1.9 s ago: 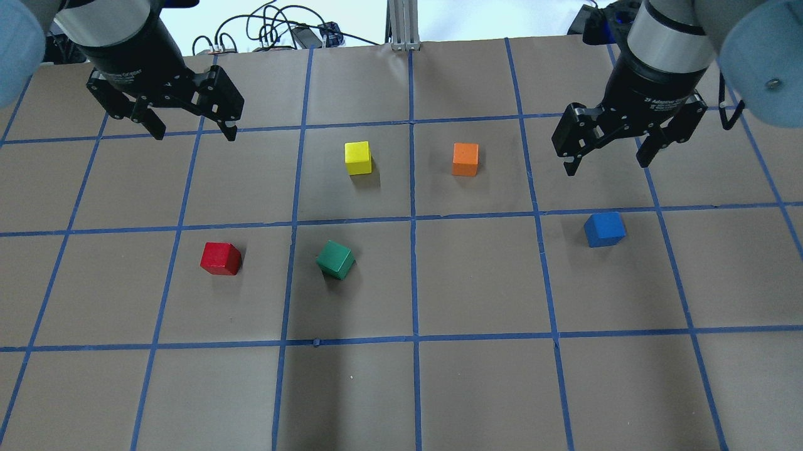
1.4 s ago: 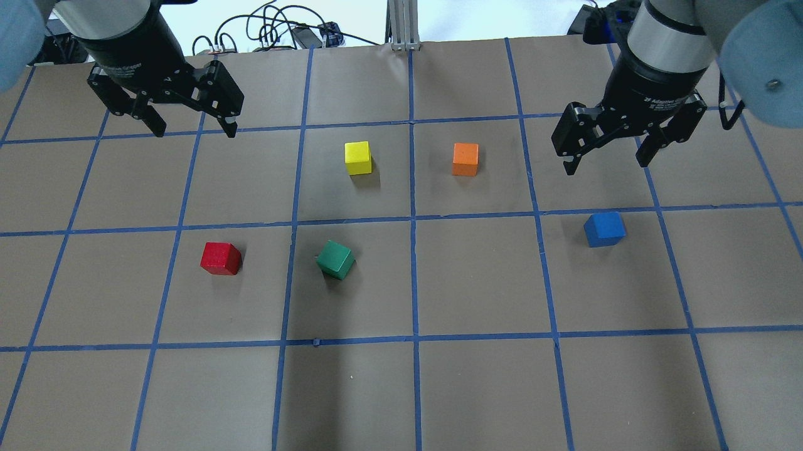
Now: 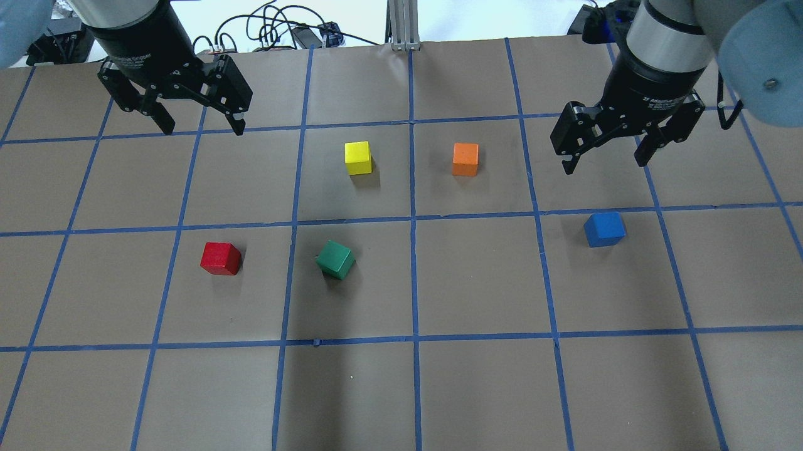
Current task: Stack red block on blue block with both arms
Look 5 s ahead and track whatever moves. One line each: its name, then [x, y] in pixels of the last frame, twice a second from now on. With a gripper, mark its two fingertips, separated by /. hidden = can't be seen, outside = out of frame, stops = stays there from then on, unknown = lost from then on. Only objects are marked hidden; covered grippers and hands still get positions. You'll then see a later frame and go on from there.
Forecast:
red block: [221, 258] [221, 258] [221, 258] [221, 258] [221, 258] [221, 258] [221, 258] [216, 258] [257, 190] [313, 193] [369, 200]
robot's left gripper: [173, 130]/[239, 130] [169, 141]/[235, 143] [164, 176]/[220, 179] [185, 222]/[232, 227] [186, 238]/[231, 244] [197, 246]/[239, 253] [202, 255]/[238, 261] [200, 244]/[225, 247] [241, 190]/[269, 191] [334, 170]/[361, 167] [383, 191]/[409, 186]
robot's right gripper: [569, 169]/[635, 162] [568, 169]/[635, 163] [568, 173]/[633, 166] [565, 188]/[629, 182] [569, 176]/[635, 169] [571, 165]/[639, 159] [571, 163]/[638, 156] [571, 163]/[639, 156] [571, 163]/[638, 155] stops

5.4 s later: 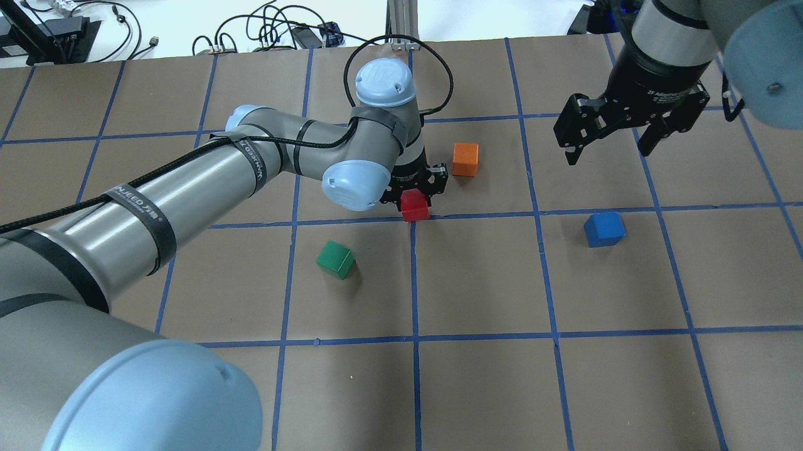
robot's left gripper: [399, 204]/[425, 200] [382, 193]/[419, 186] [303, 152]/[352, 147] [217, 134]/[274, 133] [185, 133]/[248, 136] [175, 129]/[239, 134] stops
robot's right gripper: [572, 159]/[638, 152] [572, 159]/[638, 152] [570, 158]/[636, 151] [543, 148]/[605, 140] [475, 153]/[530, 145] [430, 167]/[480, 160] [405, 184]/[452, 179] [397, 196]/[442, 192] [389, 205]/[432, 202] [389, 208]/[430, 205] [396, 200]/[421, 198]

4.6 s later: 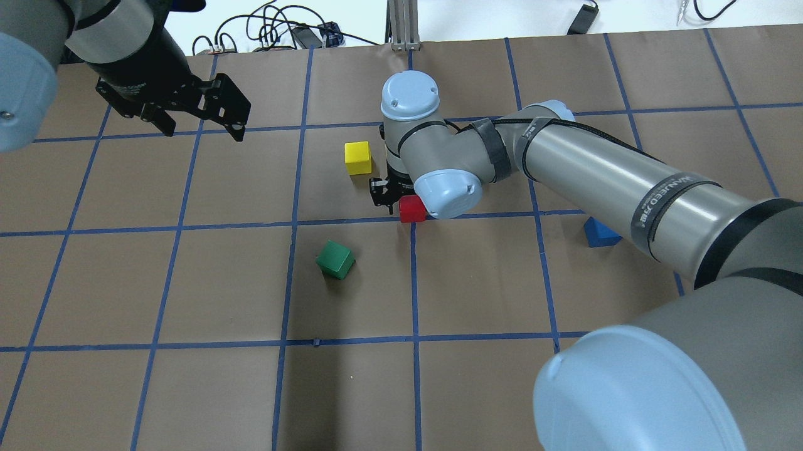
red block: [413, 205] [409, 189] [467, 161] [559, 160] [610, 178] [619, 197] [615, 214] stops
robot's right gripper: [391, 209]/[429, 206] [396, 195]/[422, 193] [446, 158]/[475, 158] [543, 160]/[575, 160] [605, 188]/[635, 186] [603, 206]/[632, 204] [600, 217]/[628, 214] [600, 216]/[628, 213] [601, 217]/[629, 214] [600, 219]/[628, 216] [597, 219]/[643, 214]

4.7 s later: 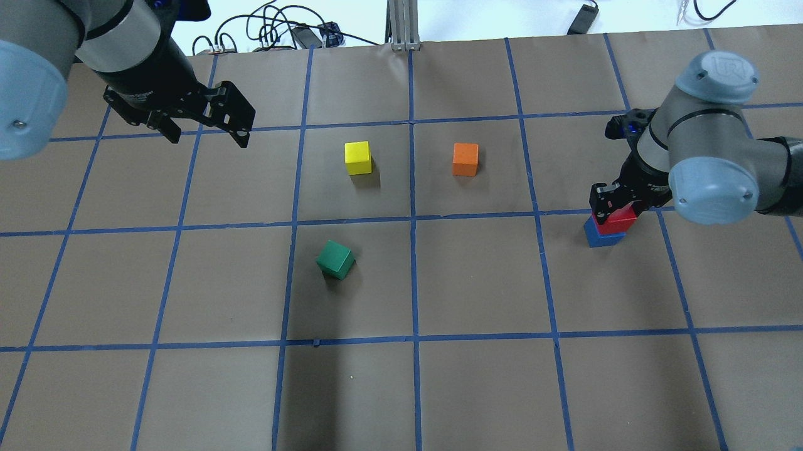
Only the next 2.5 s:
robot's right gripper: [599, 219]/[631, 216] [603, 217]/[651, 211] [621, 196]/[675, 189] [599, 166]/[663, 160] [565, 159]/[633, 153] [555, 158]/[624, 156]

